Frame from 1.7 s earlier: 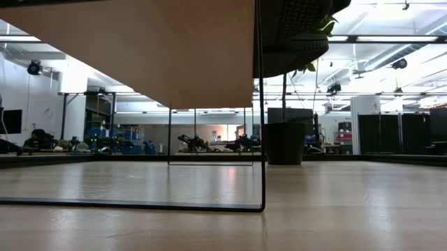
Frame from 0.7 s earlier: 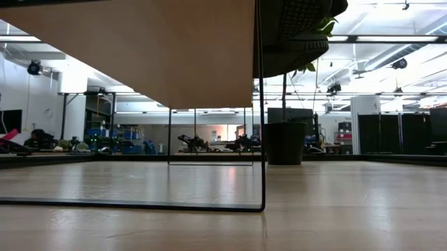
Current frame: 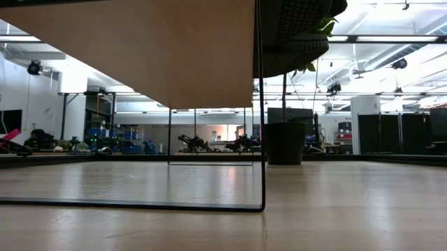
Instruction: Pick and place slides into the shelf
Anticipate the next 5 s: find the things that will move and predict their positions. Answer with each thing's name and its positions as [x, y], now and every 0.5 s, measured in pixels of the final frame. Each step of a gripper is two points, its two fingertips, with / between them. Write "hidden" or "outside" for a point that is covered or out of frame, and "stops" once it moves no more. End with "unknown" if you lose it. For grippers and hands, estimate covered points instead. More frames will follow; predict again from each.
robot's left gripper: [139, 23]/outside [149, 32]/[154, 3] [154, 36]/[160, 9] [157, 24]/[157, 23] [151, 10]/[151, 10] [144, 15]/[144, 15] [140, 13]/[140, 13] [133, 16]/[133, 16] [130, 15]/[130, 15] [130, 21]/[132, 19] [121, 33]/[135, 5]

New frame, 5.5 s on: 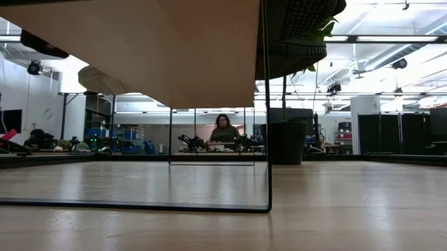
robot's left gripper: [100, 24]/outside [113, 1]/outside outside outside outside [99, 13]/[99, 13] [95, 16]/[95, 16] [100, 15]/[100, 15] [99, 10]/[99, 10] [99, 8]/[99, 8] outside
robot's right gripper: outside/[270, 2] outside outside outside outside outside outside outside outside outside outside

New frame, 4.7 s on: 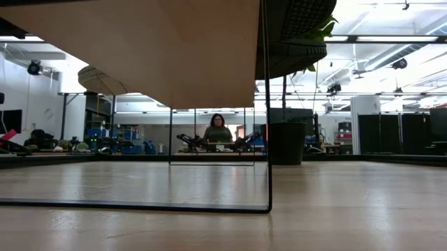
robot's left gripper: [99, 5]/[99, 5] outside outside outside stops
robot's right gripper: outside outside [330, 14]/[330, 14] [329, 33]/[329, 33] [327, 54]/[327, 54] [330, 45]/[330, 45] [342, 45]/[342, 45] [350, 64]/[350, 64] [349, 69]/[349, 69] stops

